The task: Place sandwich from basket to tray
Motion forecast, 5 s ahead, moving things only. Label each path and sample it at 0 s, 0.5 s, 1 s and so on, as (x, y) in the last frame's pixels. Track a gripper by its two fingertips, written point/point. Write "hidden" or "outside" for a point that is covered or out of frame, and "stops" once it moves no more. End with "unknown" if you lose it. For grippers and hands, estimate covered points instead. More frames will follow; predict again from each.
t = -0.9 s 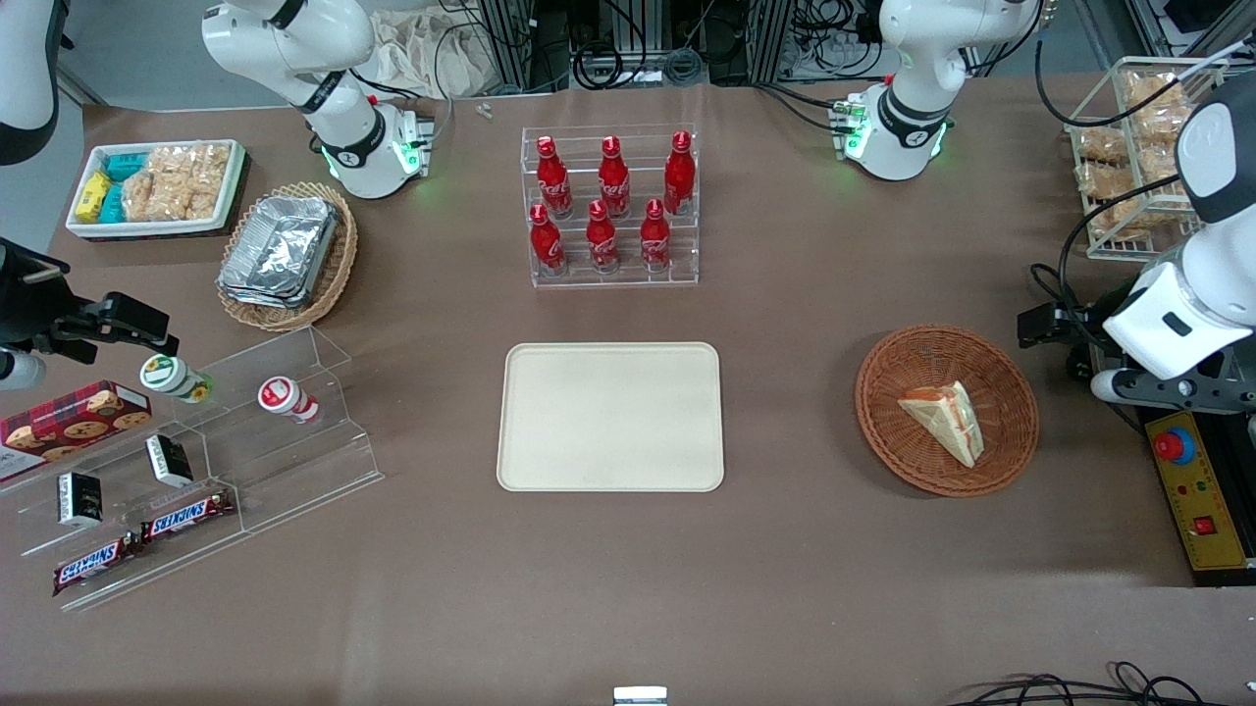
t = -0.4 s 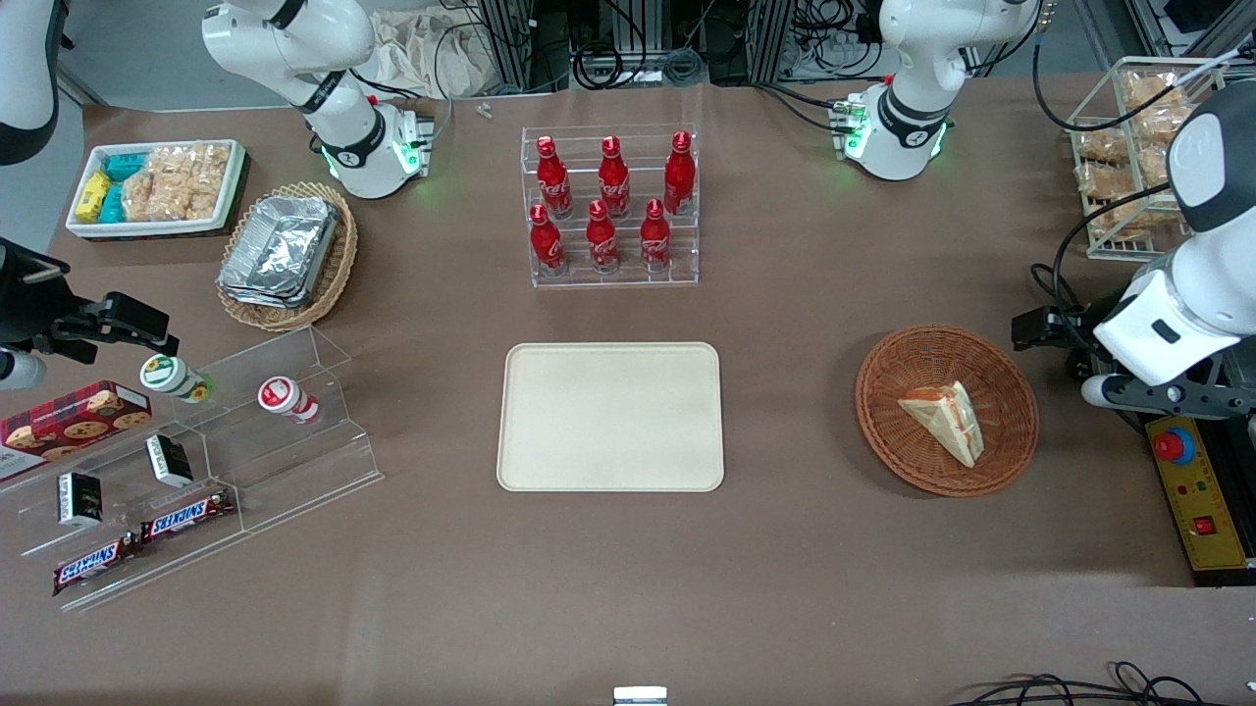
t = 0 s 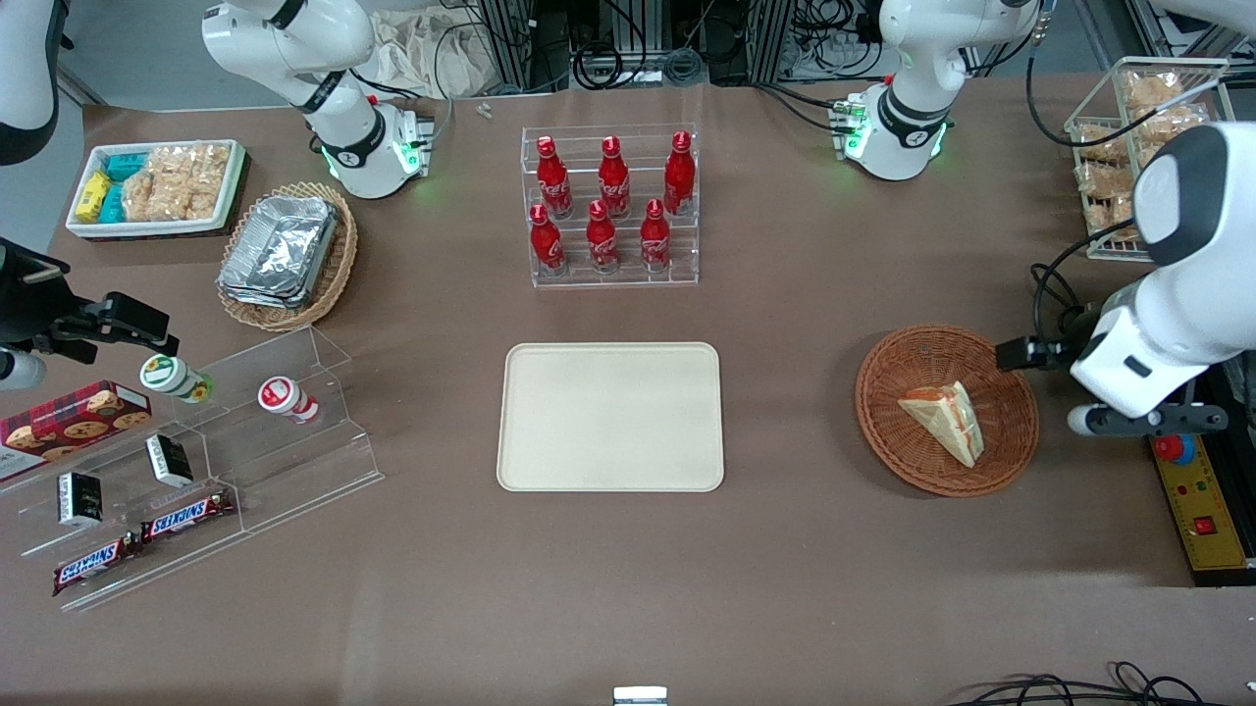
triangular sandwich: (946, 420) (946, 420) (946, 420) (946, 420) (945, 422) (953, 418) (907, 393) (818, 388) (738, 392) (687, 394) (677, 399)
gripper: (1003, 376)/(1076, 373) (964, 418)/(1018, 391) (934, 431)/(979, 403) (932, 432)/(974, 403) (931, 432)/(958, 412) (949, 427)/(963, 417) (922, 385)/(934, 379) (815, 378)/(828, 375) (724, 384)/(736, 382) (679, 388)/(691, 386) (667, 403)/(678, 401)

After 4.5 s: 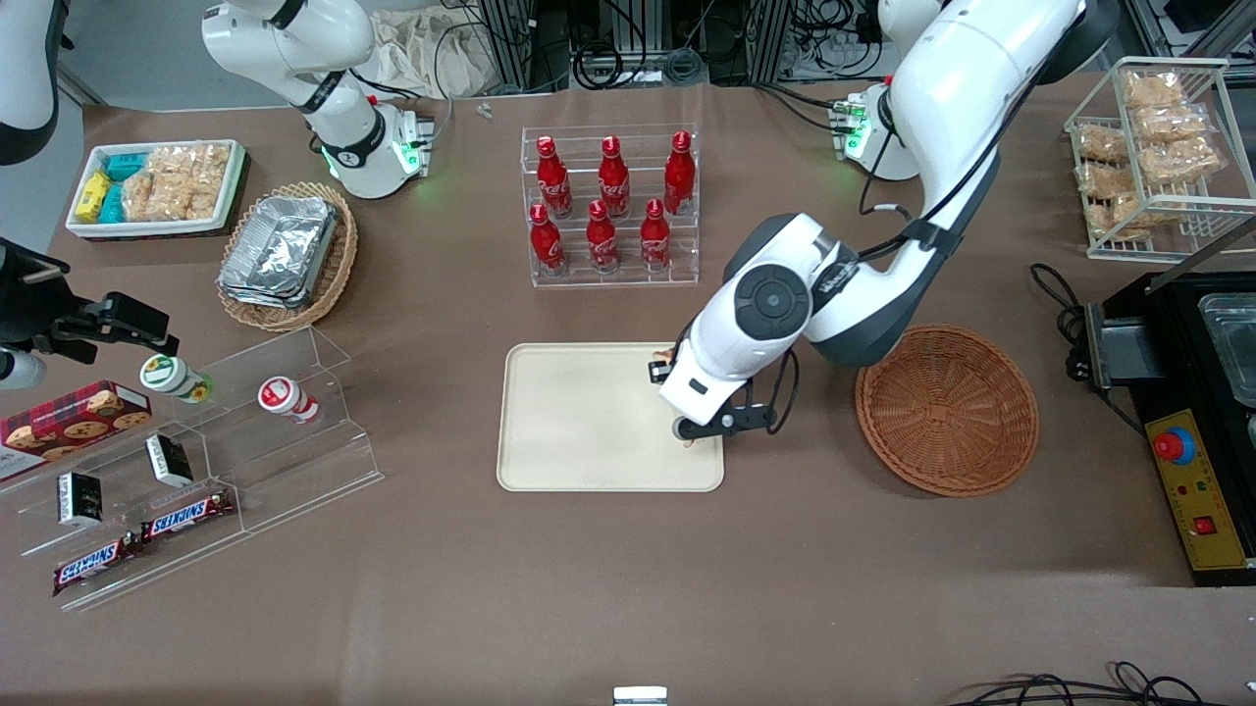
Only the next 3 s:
triangular sandwich: (683, 394) (676, 400) (670, 406) stops
gripper: (678, 389)/(689, 387) (664, 402)/(675, 400) (655, 399)/(666, 397) (654, 400)/(664, 399) (656, 404)/(666, 402) (646, 412)/(678, 408) (714, 414)/(775, 399)

